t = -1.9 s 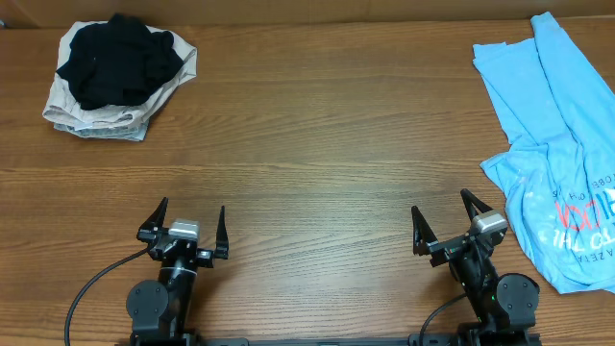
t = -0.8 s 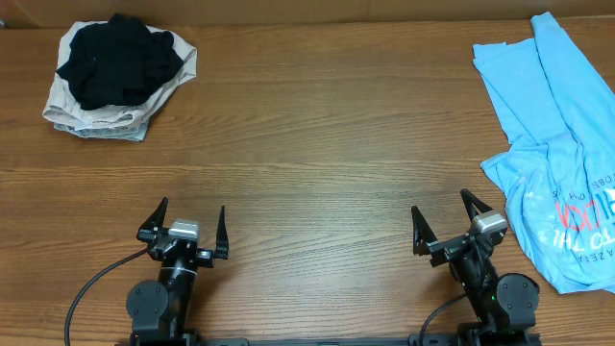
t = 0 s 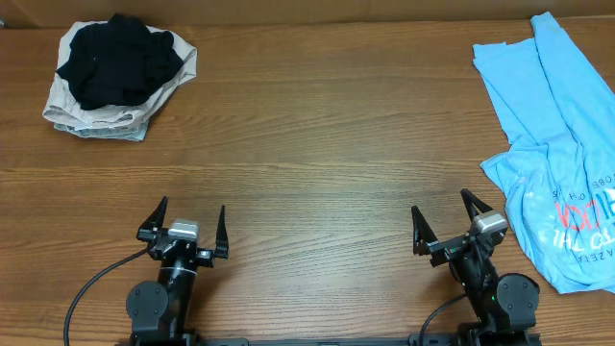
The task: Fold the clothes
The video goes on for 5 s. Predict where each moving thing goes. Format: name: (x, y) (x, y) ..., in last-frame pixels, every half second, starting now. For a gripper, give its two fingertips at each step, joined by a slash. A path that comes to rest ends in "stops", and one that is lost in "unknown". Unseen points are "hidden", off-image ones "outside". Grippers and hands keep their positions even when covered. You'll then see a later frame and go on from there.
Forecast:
light blue printed t-shirt: (561, 156) (561, 156) (561, 156) (561, 156) (561, 156) (561, 156) (561, 156) (561, 156) (561, 156) (559, 155) (530, 155)
robot's left gripper: (168, 199)/(221, 207) (173, 197)/(226, 206) (158, 187)/(217, 198) (163, 144)/(220, 158) (178, 144)/(227, 148) (195, 148)/(238, 150) (193, 148)/(234, 150) (192, 148)/(230, 149) (196, 148)/(224, 148) (200, 140)/(217, 141) (197, 123)/(211, 124)
robot's right gripper: (414, 208)/(461, 191) (417, 205)/(467, 185) (447, 192)/(506, 177) (442, 143)/(499, 137) (427, 140)/(475, 147) (470, 152)/(502, 170) (482, 147)/(512, 164) (479, 161)/(504, 175) (484, 171)/(495, 177) (488, 174)/(488, 174) (424, 141)/(424, 141)

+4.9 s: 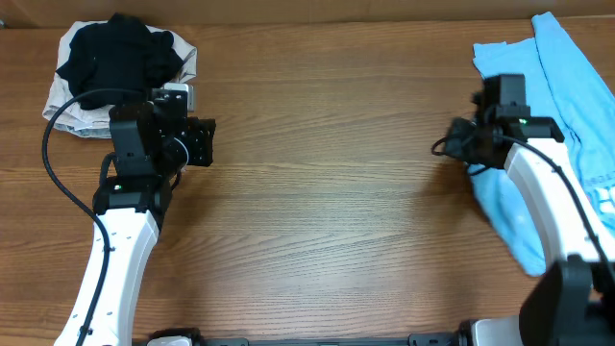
light blue printed t-shirt: (552, 152) (442, 165) (421, 177) (405, 185) (405, 185) (405, 185) (405, 185) (405, 185) (404, 185) (390, 180) (322, 150)
robot's left gripper: (198, 123)/(212, 124) (187, 124)/(202, 124) (183, 122)/(207, 123) (268, 66)/(291, 76) (354, 45)/(373, 56) (377, 90)/(394, 101) (376, 103)/(394, 113) (372, 104)/(388, 112) (384, 111)/(387, 112) (362, 102)/(362, 102) (253, 43)/(253, 43)
robot's right gripper: (447, 144)/(448, 144) (313, 203)/(313, 203) (288, 235)/(309, 227) (412, 133)/(446, 145) (480, 117)/(516, 144) (476, 120)/(514, 147) (473, 121)/(510, 148) (473, 121)/(511, 148) (473, 121)/(511, 148) (474, 124)/(512, 151) (448, 145)/(487, 168)

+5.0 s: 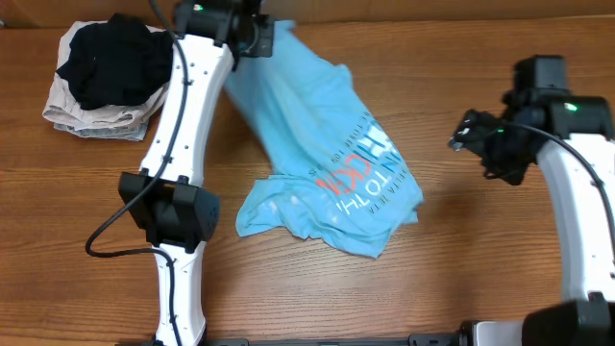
light blue printed t-shirt: (322, 150) (318, 153) (316, 155) (318, 152) (337, 136) (360, 132) (367, 148) (375, 153) (379, 160) (377, 162) (377, 173)
robot's left gripper: (253, 43)/(253, 43) (236, 60)/(236, 60) (233, 62)/(233, 62) (230, 65)/(231, 65) (215, 61)/(215, 61) (180, 45)/(180, 45) (180, 54)/(180, 54) (251, 82)/(251, 82) (269, 102)/(269, 102) (262, 106)/(262, 106) (251, 147)/(251, 147)
robot's right gripper: (448, 145)/(487, 168) (404, 183)/(428, 192) (391, 206)/(409, 213) (404, 214)/(405, 214) (484, 159)/(484, 159) (555, 138)/(555, 138) (570, 156)/(570, 156) (537, 149)/(537, 149) (520, 151)/(520, 151) stops

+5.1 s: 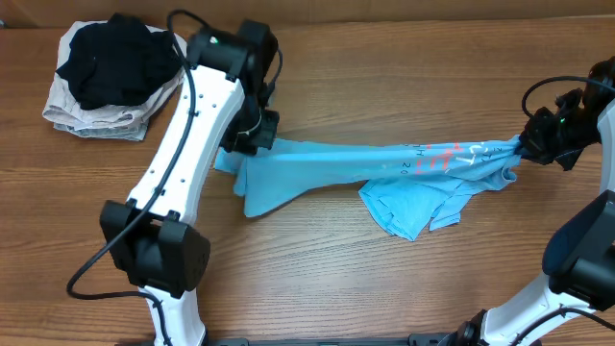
light blue printed t-shirt: (377, 176) (372, 166) (371, 166) (370, 165) (370, 165) (370, 165) (370, 165) (370, 165) (370, 165) (370, 165) (374, 161)
robot's left gripper: (250, 154)/(251, 154) (258, 94)/(296, 99) (222, 90)/(272, 95) (176, 87)/(236, 92) (162, 109)/(228, 109) (183, 151)/(237, 145) (189, 177)/(236, 168) stops
robot's right gripper: (518, 153)/(518, 153) (518, 152)/(519, 152) (512, 146)/(513, 147) (518, 118)/(562, 150) (494, 153)/(546, 179) (426, 191)/(470, 208) (397, 214)/(428, 229) (390, 223)/(419, 237) (394, 223)/(416, 235) (408, 229)/(408, 229) (445, 143)/(445, 143)

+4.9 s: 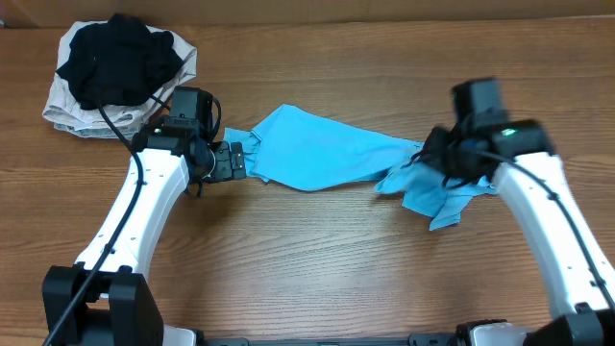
light blue printed t-shirt: (372, 161) (381, 157) (384, 155) (384, 155) (384, 155) (384, 155) (384, 155) (384, 155) (383, 156) (371, 155) (356, 159)
robot's left gripper: (190, 175)/(236, 168) (191, 175)/(238, 168) (219, 181)/(262, 181) (241, 183)/(279, 184) (253, 176)/(288, 176) (260, 153)/(296, 154) (257, 163)/(292, 166) (259, 166)/(289, 169) (275, 170)/(275, 170) (227, 116)/(229, 117) (225, 132)/(225, 132)
robot's right gripper: (432, 161)/(432, 161) (491, 109)/(491, 109) (499, 99)/(499, 99) (498, 101)/(498, 101) (499, 103)/(499, 103) (499, 104)/(499, 104) (498, 106)/(499, 106) (499, 106)/(499, 106) (499, 106)/(500, 106) (495, 125)/(495, 126) (502, 161)/(503, 161)

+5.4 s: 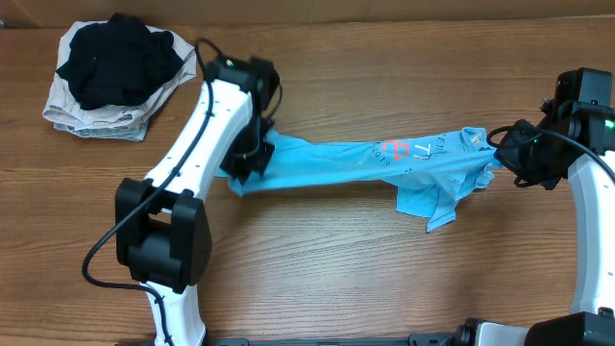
light blue printed t-shirt: (373, 168) (369, 174) (369, 173) (370, 170) (370, 170) (370, 170) (372, 167) (371, 147) (357, 135) (339, 181) (321, 226)
robot's left gripper: (241, 181)/(241, 181) (243, 163)/(264, 170) (240, 190)/(254, 193) (252, 198)/(270, 199) (250, 221)/(276, 224) (252, 215)/(270, 217) (263, 219)/(264, 219) (216, 76)/(216, 76) (126, 32)/(127, 32) (4, 135)/(4, 135) (72, 66)/(72, 66)
robot's right gripper: (505, 161)/(506, 161) (506, 157)/(507, 157) (521, 147)/(522, 147) (550, 147)/(550, 147) (549, 147)/(549, 147) (548, 147)/(549, 147) (546, 148)/(546, 148) (580, 121)/(580, 121) outside outside outside

